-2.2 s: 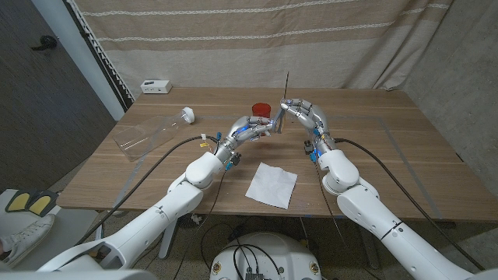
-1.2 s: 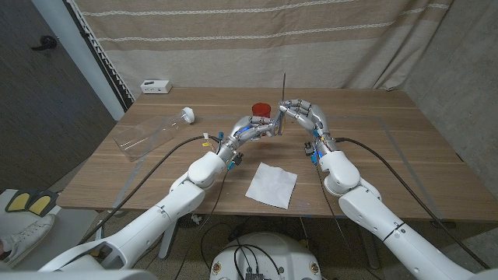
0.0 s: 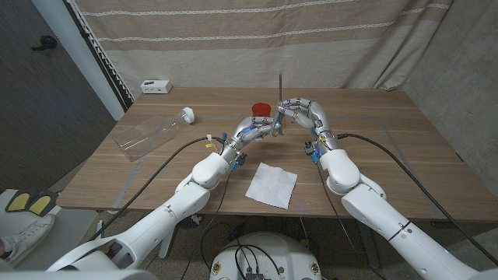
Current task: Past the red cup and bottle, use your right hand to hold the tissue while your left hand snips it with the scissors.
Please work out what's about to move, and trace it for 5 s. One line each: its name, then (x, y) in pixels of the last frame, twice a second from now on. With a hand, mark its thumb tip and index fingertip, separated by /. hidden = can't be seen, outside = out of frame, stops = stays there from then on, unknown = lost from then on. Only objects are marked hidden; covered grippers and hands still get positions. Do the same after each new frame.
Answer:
left robot hand: (272, 131)/(279, 122) (274, 130)/(280, 120) (276, 129)/(282, 120) (276, 128)/(282, 120) (276, 127)/(280, 118) (276, 126)/(279, 118) (276, 125)/(279, 117) (277, 124)/(279, 117) stops
right robot hand: (279, 108)/(281, 103) (278, 107)/(281, 103) (278, 107)/(280, 102) (277, 107)/(279, 102) (275, 107)/(277, 101) (273, 107)/(275, 100) (272, 107)/(275, 100) (272, 106)/(274, 100) (272, 105)/(274, 99) (273, 103)/(274, 98) (275, 100)/(276, 95)

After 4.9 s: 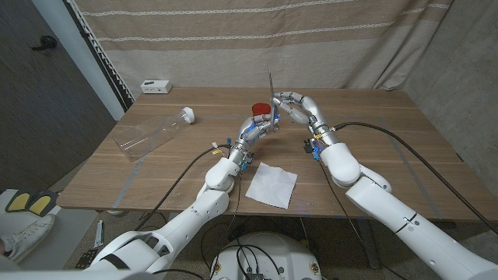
left robot hand: (277, 121)/(279, 117) (277, 120)/(279, 117) (276, 118)/(277, 115) (272, 114)/(272, 112) (272, 115)/(272, 112) (272, 116)/(272, 112) (272, 116)/(272, 112) (275, 117)/(271, 111) (278, 118)/(270, 109) (279, 118)/(272, 108) (277, 117)/(272, 105)
right robot hand: (274, 100)/(275, 96) (278, 96)/(280, 90) (286, 93)/(289, 89) (295, 92)/(297, 88) (296, 92)/(300, 89) (296, 91)/(300, 87) (297, 89)/(302, 85) (299, 88)/(305, 82) stops

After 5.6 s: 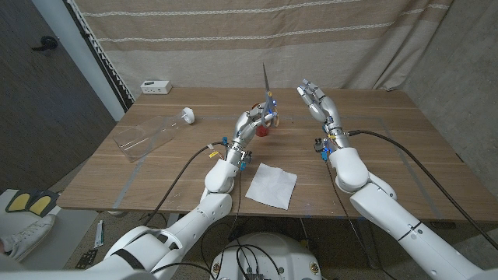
grey-handled scissors: (268, 100) (267, 98) (265, 96) (264, 95) (263, 93) (261, 90) (260, 87) (256, 85) (252, 86) stops
left robot hand: (275, 115)/(273, 102) (273, 113)/(273, 101) (272, 111)/(272, 100) (270, 109)/(272, 99) (269, 107)/(271, 97) (267, 105)/(270, 96) (265, 106)/(271, 95) stops
right robot hand: (298, 89)/(303, 81) (302, 87)/(307, 80) (306, 86)/(311, 78) (310, 84)/(314, 77) (311, 84)/(316, 77) (310, 85)/(314, 78) (310, 84)/(315, 77) (309, 82)/(314, 76) (308, 80)/(313, 73) stops

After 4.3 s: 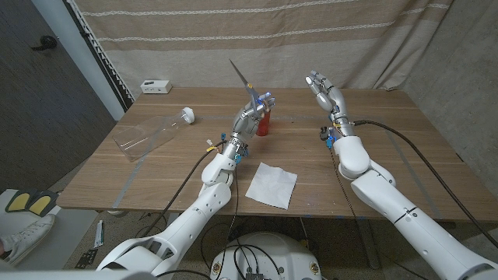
grey-handled scissors: (250, 88) (249, 87) (250, 89) (251, 90) (253, 92) (254, 93) (252, 91) (251, 88) (253, 88) (264, 95) (262, 94)
left robot hand: (261, 106)/(268, 94) (261, 105)/(269, 93) (263, 105)/(271, 94) (265, 105)/(273, 94) (264, 103)/(275, 94) (263, 100)/(275, 93) (265, 100)/(275, 92) (267, 101)/(276, 90) (264, 99)/(277, 90) (262, 91)/(277, 91) (260, 91)/(278, 91)

